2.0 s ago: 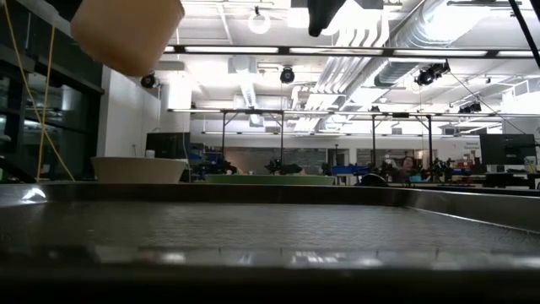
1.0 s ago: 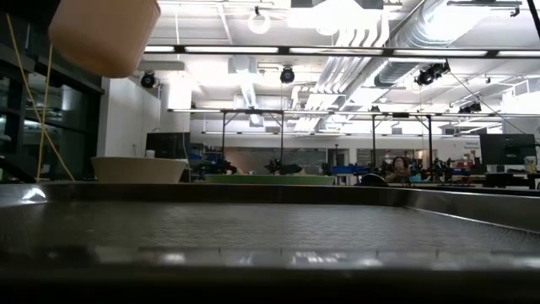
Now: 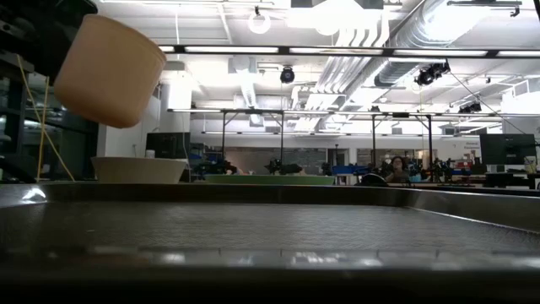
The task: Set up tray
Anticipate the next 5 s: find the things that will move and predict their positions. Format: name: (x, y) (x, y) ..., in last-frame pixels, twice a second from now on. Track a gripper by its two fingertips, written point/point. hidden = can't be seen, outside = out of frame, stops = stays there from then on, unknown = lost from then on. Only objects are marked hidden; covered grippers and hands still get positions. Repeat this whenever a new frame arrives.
peach cup: (110, 72) (111, 74) (109, 73) (112, 92) (115, 98) (114, 112) (111, 128) (112, 135) (112, 134) (112, 130) (114, 124)
robot's left gripper: (114, 60)/(107, 57) (115, 60)/(108, 57) (114, 61)/(107, 57) (115, 75)/(108, 73) (119, 82)/(112, 80) (117, 91)/(111, 89) (113, 107)/(106, 105) (115, 107)/(108, 106) (115, 107)/(108, 106) (115, 104)/(108, 103) (117, 100)/(110, 98)
robot's right gripper: outside outside outside outside outside outside/(337, 4) outside/(334, 1) outside/(334, 2) outside/(335, 3) (341, 8)/(344, 16) outside/(366, 3)

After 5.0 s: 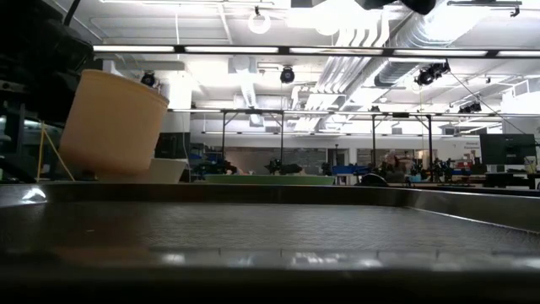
peach cup: (114, 124) (116, 125) (117, 126) (114, 123) (96, 132) (88, 136) (86, 138) (85, 141) (87, 147) (91, 152) (88, 156)
robot's left gripper: (117, 100)/(110, 98) (121, 96)/(114, 95) (120, 100)/(113, 99) (114, 102)/(107, 100) (105, 106)/(96, 103) (100, 114)/(91, 111) (99, 115)/(90, 112) (98, 115)/(90, 113) (102, 116)/(93, 115) (107, 120)/(99, 121) (112, 121)/(91, 122)
robot's right gripper: outside/(366, 3) outside/(388, 2) outside/(394, 7) outside/(393, 9) outside/(393, 10) outside/(392, 11) outside/(392, 9) outside/(390, 4) stops

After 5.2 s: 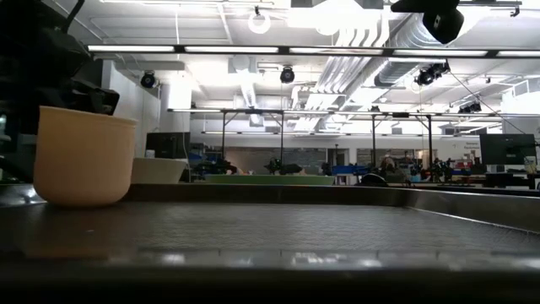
robot's left gripper: (112, 121)/(87, 122) (90, 136)/(60, 137) (96, 124)/(67, 124) (89, 110)/(60, 106) (98, 99)/(73, 96) (119, 66)/(98, 60) (141, 30)/(129, 25) (148, 22)/(145, 17) (162, 14)/(161, 8) (199, 7)/(199, 8) (234, 44)/(231, 41)
robot's right gripper: outside/(392, 3) outside/(392, 3) outside/(392, 3) outside/(393, 4) (409, 4)/(407, 15) (426, 33)/(423, 44) (434, 52)/(430, 62) (438, 57)/(434, 67) (436, 68)/(433, 77) stops

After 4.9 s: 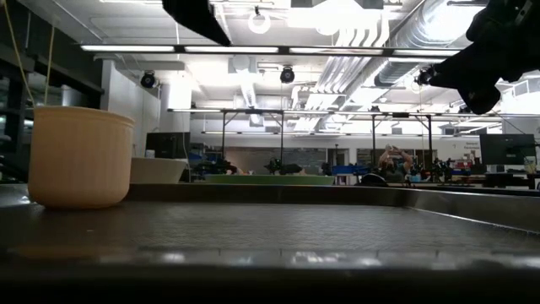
green plate: (270, 183) (270, 183) (270, 183) (270, 183) (270, 183) (270, 183) (269, 183) (268, 183) (267, 183) (266, 177) (278, 160)
robot's left gripper: (230, 36)/(228, 34) (236, 68)/(229, 65) (240, 115)/(229, 112) (237, 145)/(223, 143) (239, 151)/(226, 151) (240, 167)/(226, 169) (240, 169)/(228, 172) (236, 170)/(235, 170) (235, 170)/(235, 170) (237, 153)/(237, 153) (243, 129)/(243, 129)

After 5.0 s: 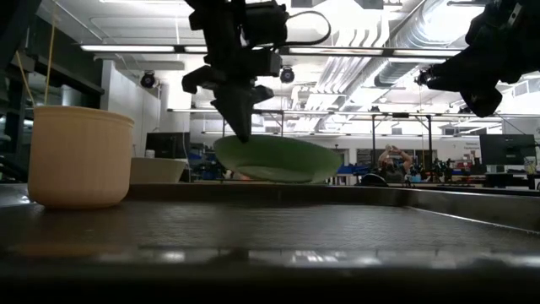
green plate: (278, 160) (275, 144) (279, 102) (279, 83) (278, 64) (278, 46) (270, 30) (268, 31) (243, 39) (223, 52) (222, 63)
robot's left gripper: (243, 129)/(243, 129) (234, 107)/(234, 107) (227, 65)/(227, 65) (217, 40)/(217, 40) (224, 29)/(224, 29) outside outside outside outside outside outside

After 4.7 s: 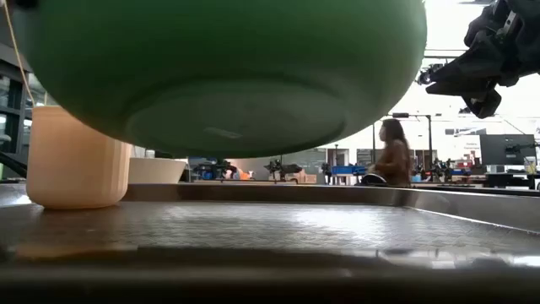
green plate: (219, 56) (224, 68) (217, 126) (211, 171) (210, 169) (203, 176) (196, 181) stops

